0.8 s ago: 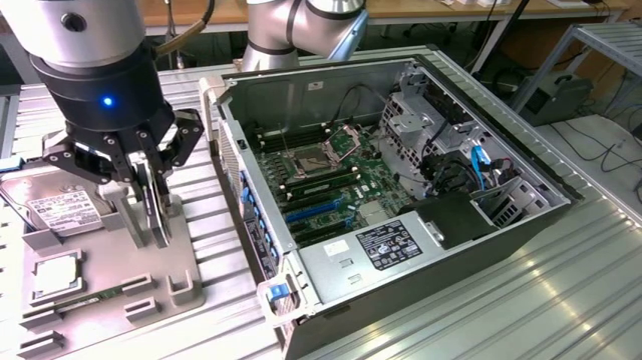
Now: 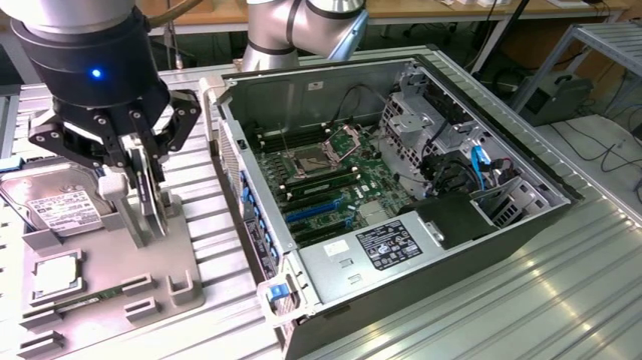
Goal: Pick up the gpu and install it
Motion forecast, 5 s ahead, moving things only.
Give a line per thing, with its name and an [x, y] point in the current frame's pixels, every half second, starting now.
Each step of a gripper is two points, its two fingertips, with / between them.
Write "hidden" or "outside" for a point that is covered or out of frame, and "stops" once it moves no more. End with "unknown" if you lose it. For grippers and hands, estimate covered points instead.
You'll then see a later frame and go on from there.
graphics card: [146, 185] [144, 178] [141, 170] [139, 166] [137, 162] [135, 156] [130, 145] [135, 140] [146, 137] [157, 135] [168, 132]
gripper: [158, 177]/[140, 182] [155, 170]/[136, 174] [153, 163]/[133, 167] [152, 163]/[133, 168] [150, 157]/[130, 162] [149, 153]/[128, 157] [146, 145]/[125, 149] [143, 137]/[122, 141] [143, 136]/[121, 140] [152, 135]/[131, 139] [174, 132]/[153, 136]

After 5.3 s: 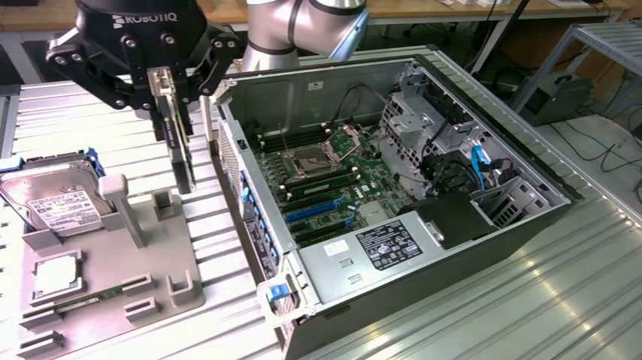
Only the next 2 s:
graphics card: [175, 131] [197, 129] [220, 126] [242, 123] [265, 121]
gripper: [184, 130]/[165, 134] [201, 128]/[182, 132] [221, 125]/[203, 128] [242, 122]/[224, 125] [264, 119]/[247, 122]

